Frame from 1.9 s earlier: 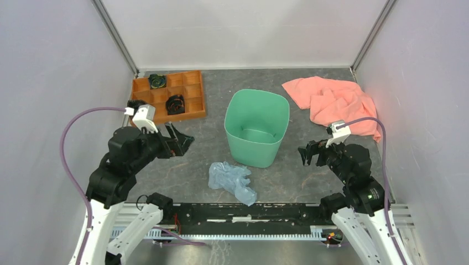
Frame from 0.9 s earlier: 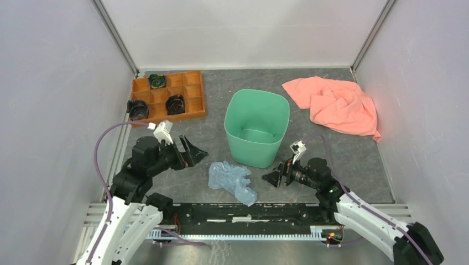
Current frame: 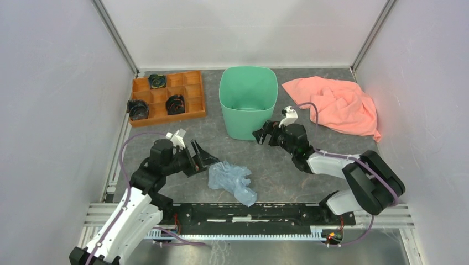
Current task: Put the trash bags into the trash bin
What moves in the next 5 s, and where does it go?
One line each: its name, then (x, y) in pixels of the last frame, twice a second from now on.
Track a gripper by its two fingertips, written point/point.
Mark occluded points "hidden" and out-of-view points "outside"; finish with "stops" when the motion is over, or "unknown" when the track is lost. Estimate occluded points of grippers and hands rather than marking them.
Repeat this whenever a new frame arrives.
blue plastic trash bag: (232, 181) (232, 181) (232, 184) (226, 172) (224, 167) (223, 163) (230, 166) (228, 167) (228, 177) (227, 188) (227, 189)
robot's left gripper: (207, 168)/(218, 161) (225, 163)/(243, 163) (228, 164)/(239, 167) (224, 152)/(224, 152) (218, 145)/(218, 145) (219, 143)/(219, 143) (204, 166)/(216, 161) (198, 157)/(217, 153) (211, 152)/(230, 150) (221, 164)/(235, 165) (218, 168)/(228, 169)
robot's right gripper: (254, 133)/(269, 132) (266, 169)/(280, 160) (268, 177)/(281, 167) (258, 179)/(268, 171) (246, 177)/(253, 178) (235, 183)/(239, 181) (251, 156)/(251, 156) (253, 163)/(253, 163) (246, 168)/(246, 168) stops

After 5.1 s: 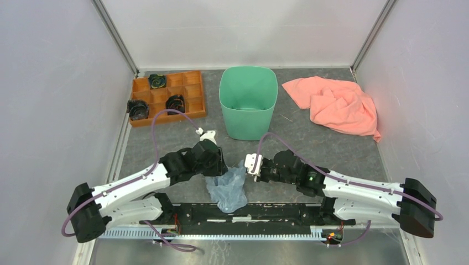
blue plastic trash bag: (227, 189) (218, 147) (222, 156) (223, 159) (224, 164) (240, 162) (241, 162) (240, 163) (238, 156) (261, 157) (252, 167)
robot's left gripper: (220, 169)/(226, 169) (209, 135)/(209, 135) (211, 142)/(211, 142) (213, 146)/(213, 146) (217, 150)/(218, 150) (200, 154)/(217, 151) (206, 155)/(221, 149) (222, 154)/(222, 154) (208, 120)/(208, 120) (200, 141)/(208, 139) (199, 155)/(213, 150)
robot's right gripper: (245, 169)/(245, 169) (246, 170)/(253, 160) (248, 166)/(258, 154) (246, 161)/(249, 153) (244, 153)/(244, 153) (265, 166)/(265, 166) (264, 168)/(264, 168) (263, 167)/(263, 167) (258, 145)/(258, 145) (267, 158)/(267, 158) (241, 176)/(241, 176)

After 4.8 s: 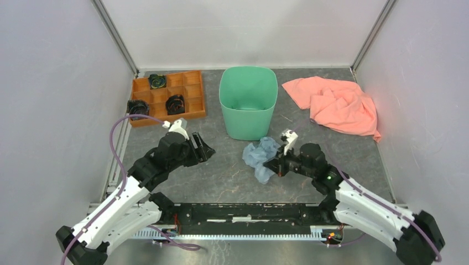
blue plastic trash bag: (262, 157) (236, 181) (241, 175) (243, 174) (232, 152) (220, 141) (201, 152) (201, 135) (212, 147) (205, 133) (194, 131)
robot's left gripper: (201, 155)/(214, 151) (190, 153)/(205, 147) (196, 159)/(211, 154) (205, 171)/(219, 166) (222, 166)/(222, 166) (162, 103)/(162, 103) (175, 130)/(175, 130) (179, 137)/(179, 137) (165, 137)/(165, 137) (106, 116)/(106, 116) (140, 134)/(140, 134)
robot's right gripper: (263, 165)/(263, 165) (248, 157)/(248, 157) (270, 169)/(270, 169) (272, 168)/(272, 168) (270, 168)/(270, 168) (254, 134)/(254, 134) (250, 160)/(250, 160) (259, 168)/(259, 168) (254, 155)/(254, 155) (270, 125)/(270, 125) (258, 151)/(258, 151)

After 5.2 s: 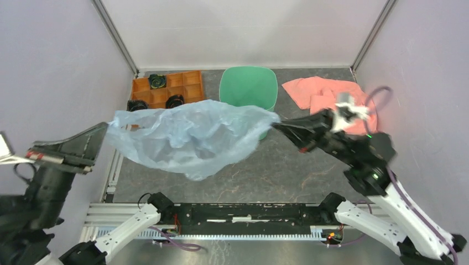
blue plastic trash bag: (192, 137) (216, 166) (208, 103) (199, 141) (195, 162) (196, 166) (198, 163) (198, 162) (210, 158) (226, 162) (233, 174)
robot's left gripper: (109, 120)/(109, 120) (156, 149)/(156, 149) (155, 133)/(155, 133) (136, 138)/(136, 138) (150, 141)/(150, 141) (161, 142)/(161, 142) (174, 134)/(174, 134) (178, 134)/(178, 134) (182, 139)/(183, 139) (179, 154)/(197, 146) (203, 164)/(221, 160)
robot's right gripper: (272, 121)/(272, 121) (260, 168)/(260, 168) (254, 149)/(254, 149) (254, 140)/(254, 140) (240, 152)/(248, 142) (236, 130)/(251, 124) (240, 151)/(253, 143) (239, 166)/(251, 165) (251, 152)/(251, 152) (268, 145)/(268, 145) (268, 146)/(268, 146)

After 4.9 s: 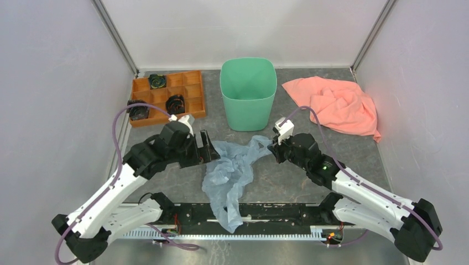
blue plastic trash bag: (232, 176) (239, 168) (239, 160) (234, 157) (218, 147) (201, 138) (215, 159) (205, 132) (206, 139) (204, 162) (186, 134)
robot's left gripper: (201, 162)/(220, 158) (217, 187)/(238, 191) (228, 194)/(250, 199) (231, 196)/(231, 196) (216, 170)/(216, 170) (201, 150)/(201, 150) (188, 149)/(188, 149) (181, 101)/(181, 101) (193, 176)/(193, 176) (167, 135)/(167, 135) (156, 105)/(156, 105)
robot's right gripper: (268, 146)/(268, 146) (274, 140)/(274, 140) (277, 142)/(277, 142) (283, 143)/(283, 143) (278, 165)/(278, 165) (250, 153)/(250, 153) (236, 158)/(236, 158) (226, 114)/(226, 114) (260, 189)/(260, 189) (263, 139)/(263, 139) (231, 115)/(231, 115)

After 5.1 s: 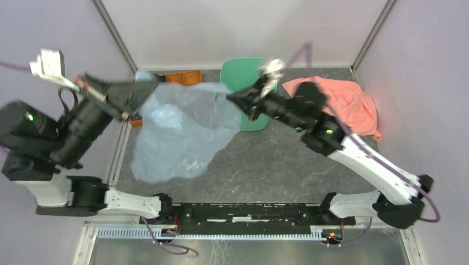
blue plastic trash bag: (183, 129) (213, 154) (197, 152) (188, 137) (190, 120) (203, 141) (228, 162) (264, 163) (261, 156) (244, 151) (240, 149)
robot's left gripper: (158, 82)/(158, 82) (179, 165)/(179, 165) (188, 123)/(188, 123) (164, 91)/(164, 91) (143, 109)/(143, 109) (190, 120)/(190, 120) (252, 132)/(252, 132) (255, 129)/(255, 129) (229, 123)/(229, 123) (219, 127)/(219, 127) (212, 130)/(212, 130)
robot's right gripper: (228, 97)/(228, 97) (258, 179)/(258, 179) (252, 124)/(252, 124) (254, 114)/(254, 114) (262, 134)/(262, 134) (259, 137)/(259, 137) (252, 151)/(253, 146) (255, 157)/(261, 139) (276, 145)/(294, 134) (283, 141)/(304, 135) (276, 133)/(293, 130)

